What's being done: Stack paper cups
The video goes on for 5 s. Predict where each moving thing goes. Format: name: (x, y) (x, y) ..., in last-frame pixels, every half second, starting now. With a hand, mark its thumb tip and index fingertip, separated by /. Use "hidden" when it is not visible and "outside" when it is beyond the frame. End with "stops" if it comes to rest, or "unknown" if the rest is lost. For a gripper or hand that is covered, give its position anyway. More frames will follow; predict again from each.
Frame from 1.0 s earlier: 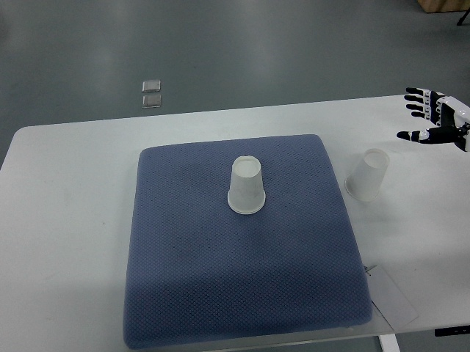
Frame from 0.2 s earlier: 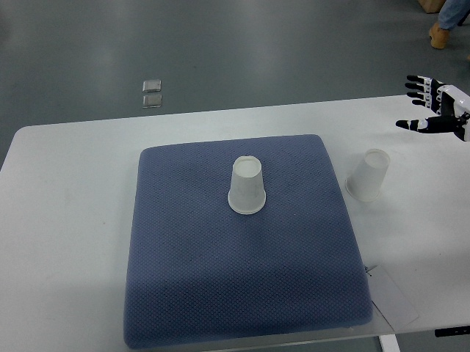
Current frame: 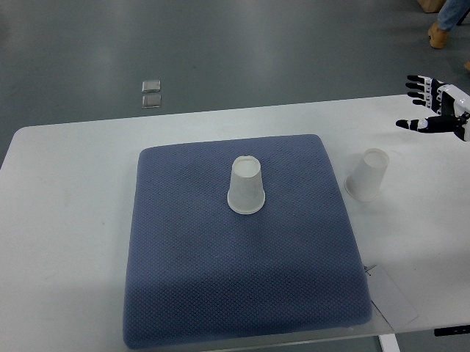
white paper cup: (367, 175) (367, 175) (367, 175) (367, 175) (367, 175) (367, 175) (368, 177) (370, 168) (351, 119) (301, 72) (250, 100)
black and white robot hand: (396, 123)/(408, 77) (396, 121)/(403, 74) (399, 127)/(391, 80) (395, 154)/(359, 110) (388, 171)/(342, 132) (385, 181)/(342, 144) (384, 185)/(352, 156) (376, 172)/(356, 156) (359, 122)/(340, 106) (311, 73)/(289, 56) (261, 100)/(235, 85)

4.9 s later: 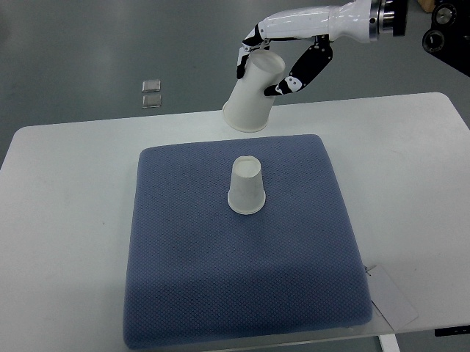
white paper cup: (253, 92) (236, 129) (238, 150) (241, 146) (242, 148) (245, 156) (247, 164) (246, 179) stops
black and white robot hand: (265, 92)/(239, 77) (246, 129)/(220, 117) (246, 151)/(221, 142) (248, 148)/(223, 139) (249, 150)/(225, 142) (251, 158)/(227, 150) (253, 166)/(230, 157) (262, 167)/(209, 134) (273, 144)/(219, 105) (327, 114)/(311, 70) (359, 104)/(372, 61)

